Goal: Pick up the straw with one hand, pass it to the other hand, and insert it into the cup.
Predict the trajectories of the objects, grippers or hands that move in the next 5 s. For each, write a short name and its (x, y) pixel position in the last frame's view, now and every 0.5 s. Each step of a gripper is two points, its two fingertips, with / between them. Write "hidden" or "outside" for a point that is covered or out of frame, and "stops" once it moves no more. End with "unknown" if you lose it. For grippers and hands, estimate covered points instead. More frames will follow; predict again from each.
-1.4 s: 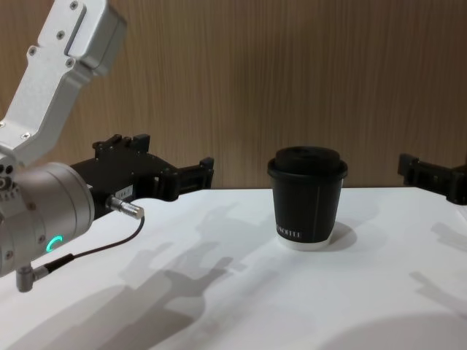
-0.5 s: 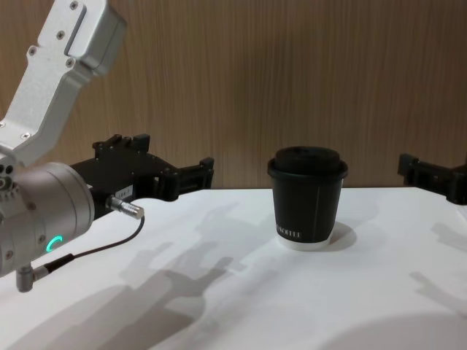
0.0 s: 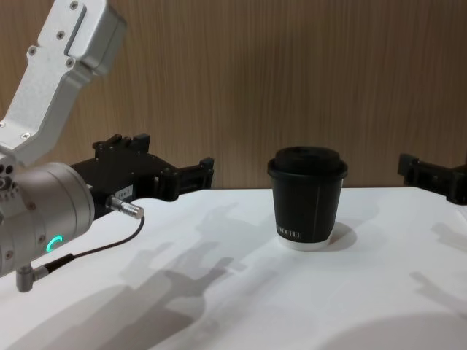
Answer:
right gripper: (403, 165)/(466, 155) (416, 176)/(466, 167) (430, 187)/(466, 179) (443, 198)/(466, 190) outside outside outside (466, 252)/(466, 241) outside outside outside

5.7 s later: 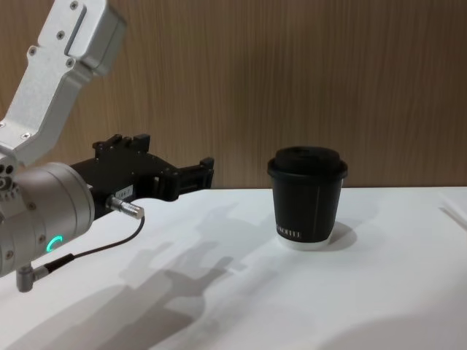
white straw: (458, 209) (448, 159) (430, 114) (381, 74) (357, 55) (349, 49) (345, 47) stops
left gripper: (208, 171)/(144, 142) (208, 171)/(144, 142) (208, 171)/(144, 142) (208, 171)/(144, 142) (212, 164)/(148, 139) (218, 153)/(155, 134) (227, 114)/(171, 112) (236, 57)/(192, 79) (245, 0)/(213, 47) (243, 0)/(248, 28) (259, 0)/(273, 36)
right gripper: outside outside (461, 140)/(466, 136) (429, 108)/(435, 102) (410, 90)/(417, 83) (400, 82)/(407, 74) (395, 78)/(402, 70) stops

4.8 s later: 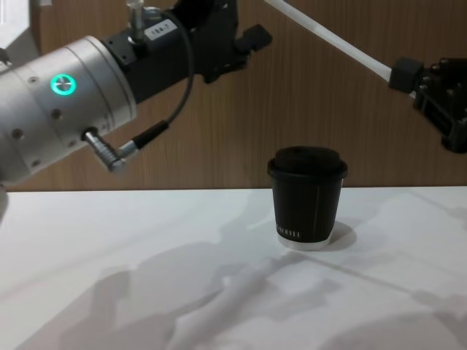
white straw: (345, 47) (345, 47) (345, 47) (345, 47) (347, 47) (349, 49) (345, 60) (326, 67) (307, 52) (291, 44) (284, 42)
left gripper: (254, 0)/(266, 34) (266, 0)/(282, 39) (271, 0)/(290, 35) (285, 0)/(296, 18) (297, 1)/(299, 7) (296, 1)/(298, 7) (289, 1)/(291, 5) (274, 0)/(276, 0) (274, 0)/(271, 0) stops
right gripper: (393, 77)/(401, 69) (393, 77)/(401, 69) (393, 77)/(401, 69) (393, 77)/(401, 69) (393, 77)/(401, 69) (378, 84)/(402, 60) (367, 94)/(408, 52) (364, 101)/(413, 48) stops

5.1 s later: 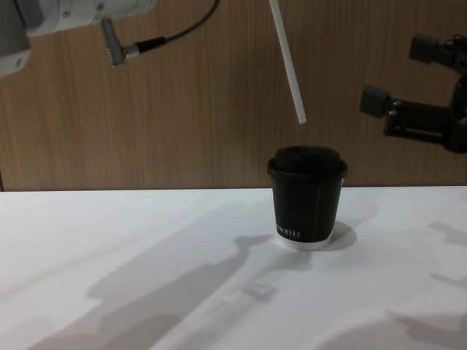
white straw: (283, 42) (287, 49) (287, 64) (289, 74) (290, 83) (294, 85) (297, 90) (292, 112) (294, 141) stops
left gripper: (274, 0)/(269, 0) (280, 0)/(274, 0) (284, 0)/(279, 0) (288, 8)/(282, 9) (292, 18)/(286, 19) (298, 33)/(291, 33) (302, 48)/(293, 47) (304, 62)/(283, 59) (315, 69)/(268, 65) (315, 86)/(262, 83) (316, 90)/(260, 87)
right gripper: (364, 101)/(413, 48) (364, 101)/(413, 48) (364, 101)/(413, 48) (364, 101)/(413, 48) (364, 101)/(413, 48) (364, 101)/(413, 48) (364, 101)/(413, 48) (364, 101)/(413, 48) (365, 96)/(414, 47) (367, 71)/(418, 42) (368, 61)/(430, 53)

